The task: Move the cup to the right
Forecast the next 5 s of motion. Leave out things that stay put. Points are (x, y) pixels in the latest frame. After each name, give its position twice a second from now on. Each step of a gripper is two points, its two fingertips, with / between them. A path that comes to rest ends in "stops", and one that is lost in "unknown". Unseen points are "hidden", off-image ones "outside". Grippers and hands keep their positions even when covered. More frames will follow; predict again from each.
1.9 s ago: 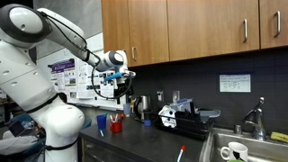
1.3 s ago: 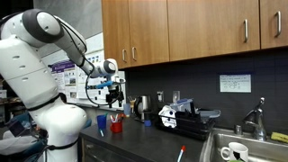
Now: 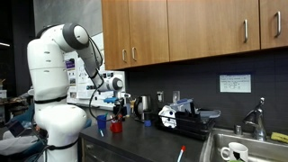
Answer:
red mug with markers: (116, 126) (116, 127) (116, 128) (117, 127) (118, 124) (118, 119) (118, 118) (122, 118) (127, 118) (135, 118) (141, 118)
gripper: (123, 121)/(117, 120) (124, 126)/(117, 125) (122, 129)/(119, 128) (120, 128)/(120, 128) (120, 124)/(120, 124) (121, 118)/(120, 118) (120, 117)/(120, 117) (122, 118)/(122, 118) (130, 119)/(129, 118) (138, 118)/(138, 118) (144, 118)/(144, 118)

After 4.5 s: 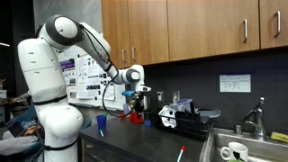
red mug with markers: (136, 118) (141, 118) (146, 122) (152, 126) (157, 130) (160, 135) (164, 139) stops
gripper: (139, 118)/(138, 118) (144, 118)/(144, 118) (145, 119)/(144, 119) (153, 126)/(153, 125) (159, 132)/(158, 131) (164, 138)/(164, 137) (166, 141)/(166, 140) (166, 141)/(165, 137) (168, 125)/(163, 120) (165, 114)/(155, 111) (158, 110)/(147, 109)

